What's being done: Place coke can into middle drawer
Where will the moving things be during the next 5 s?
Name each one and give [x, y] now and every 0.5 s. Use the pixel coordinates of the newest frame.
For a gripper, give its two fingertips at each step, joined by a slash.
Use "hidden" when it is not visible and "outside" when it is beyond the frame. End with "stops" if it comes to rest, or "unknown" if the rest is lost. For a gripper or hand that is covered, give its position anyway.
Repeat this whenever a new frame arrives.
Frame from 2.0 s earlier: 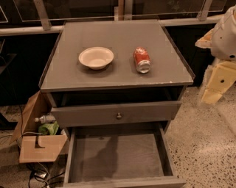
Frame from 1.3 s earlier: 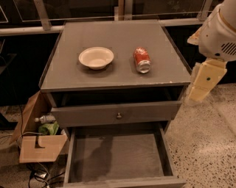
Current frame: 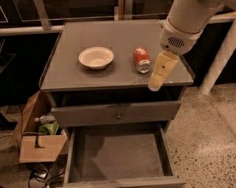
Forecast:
robot gripper: [153, 88]/[170, 40] [148, 82]/[167, 38] [144, 74]/[165, 32] [145, 70]/[167, 35] [140, 66]/[164, 37] [138, 63]/[163, 37] [135, 59]/[161, 36] [131, 58]/[158, 38] [129, 58]/[157, 40] [130, 63]/[156, 46] [133, 65]/[153, 50]

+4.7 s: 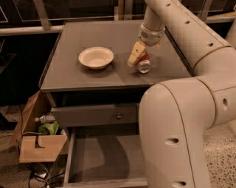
red coke can: [142, 60] [143, 58] [143, 57] [144, 55] [153, 52] [161, 50] [162, 49] [172, 53] [179, 64] [182, 66] [193, 79]
robot gripper: [130, 65]/[156, 47] [134, 65]/[152, 51] [136, 64]/[149, 52] [139, 62]/[149, 51] [148, 59]/[158, 48] [156, 57]/[165, 46] [157, 57]/[166, 45] [167, 61]/[177, 49] [174, 72]/[184, 59] [176, 74]/[186, 62] [187, 87]/[198, 74]

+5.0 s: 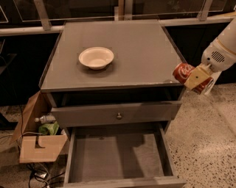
red coke can: [193, 79] [191, 82] [187, 94] [184, 106] [181, 118] [178, 128] [174, 135] [168, 146] [164, 151] [160, 156] [159, 158]
robot gripper: [187, 87]/[198, 74] [185, 91]/[196, 78] [181, 102]/[191, 90] [179, 114]/[188, 102] [176, 126]/[186, 114] [173, 136]/[183, 124] [169, 143]/[178, 131] [163, 154]/[172, 142] [159, 159]/[169, 147] [155, 163]/[164, 152] [154, 164]/[163, 154]

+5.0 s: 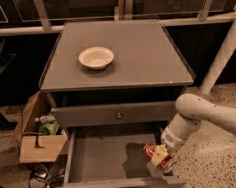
red coke can: [159, 158] [156, 159] [154, 161] [152, 162] [150, 164] [148, 164] [145, 161] [144, 160] [142, 157] stops
robot gripper: [154, 164]/[163, 154] [150, 165]/[161, 156] [148, 165]/[159, 158] [146, 166]/[158, 159] [143, 167]/[156, 161] [141, 167]/[154, 162] [138, 164]/[151, 160] [137, 163]/[151, 160] [135, 159]/[149, 157] stops

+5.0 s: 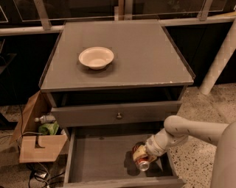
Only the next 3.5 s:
red coke can: [141, 158] [140, 160] [140, 160] [140, 160] [140, 161] [140, 163] [140, 164] [138, 163]
robot gripper: [134, 159]/[148, 159] [133, 161]/[147, 161] [133, 161]/[147, 162] [132, 160]/[147, 162] [133, 162]/[147, 164] [133, 163]/[147, 166] [132, 164]/[147, 167] [130, 162]/[146, 167]

